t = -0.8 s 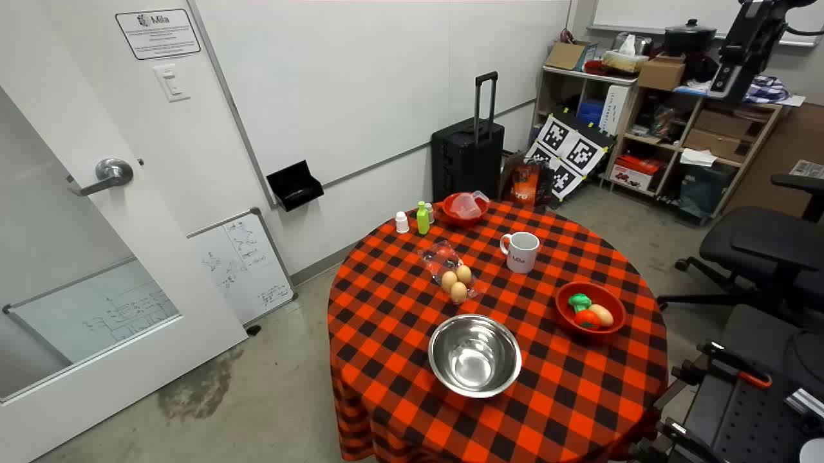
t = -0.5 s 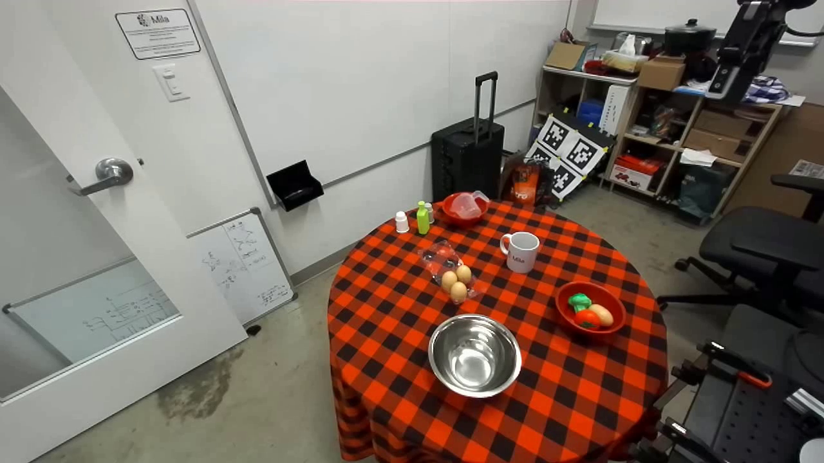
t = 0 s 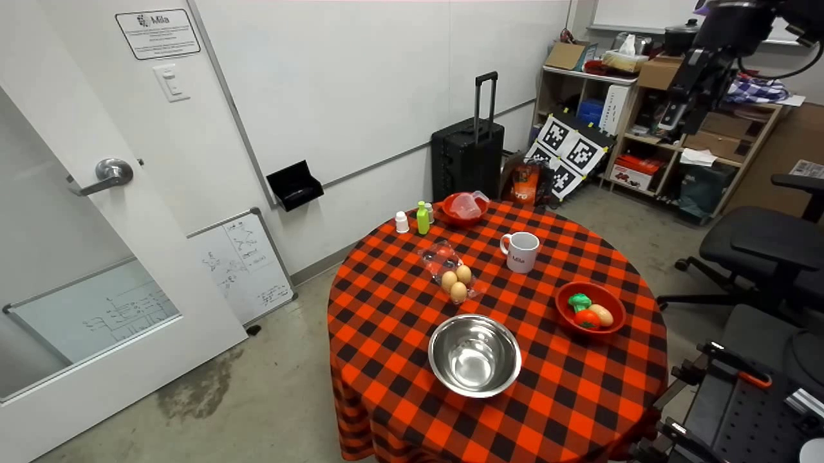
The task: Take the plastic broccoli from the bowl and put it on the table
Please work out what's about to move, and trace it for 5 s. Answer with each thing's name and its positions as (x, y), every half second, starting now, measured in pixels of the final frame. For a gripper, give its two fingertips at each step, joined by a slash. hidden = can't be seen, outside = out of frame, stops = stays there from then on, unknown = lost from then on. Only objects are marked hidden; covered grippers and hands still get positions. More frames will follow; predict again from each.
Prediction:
gripper: (688, 134)/(666, 131) (658, 181)/(632, 180) (638, 223)/(608, 225) (621, 257)/(589, 262) (616, 275)/(583, 281) (610, 284)/(579, 290) (605, 289)/(575, 295) (603, 289)/(574, 297) (598, 289)/(570, 297) (595, 292)/(566, 299) (592, 297)/(567, 303)

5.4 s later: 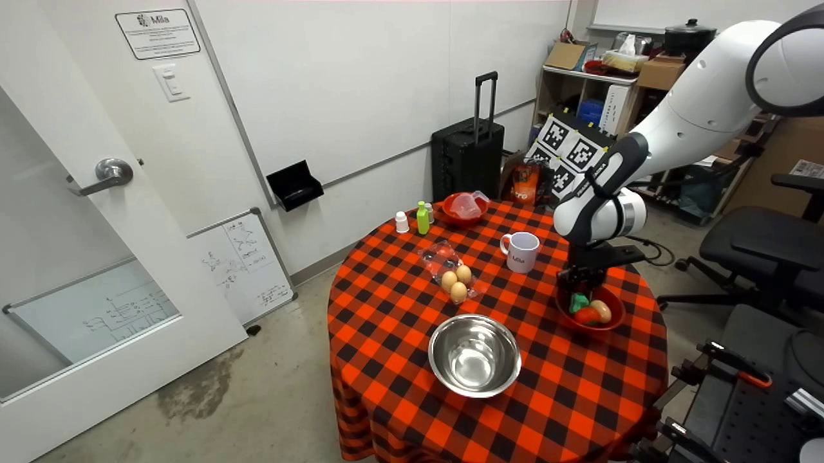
green plastic broccoli: (578, 302) (576, 284) (575, 266) (564, 276) (540, 289) (518, 293) (511, 292) stops
red toy tomato: (587, 318) (581, 313) (576, 307) stops
gripper: (587, 301)/(571, 305) (585, 291)/(570, 295) (588, 262)/(575, 266) (573, 272)/(564, 277) (549, 287)/(541, 293) (526, 291)/(517, 297) (512, 289)/(502, 296) (518, 282)/(504, 292) (523, 276)/(503, 290) (528, 258)/(506, 270) (535, 246)/(514, 254)

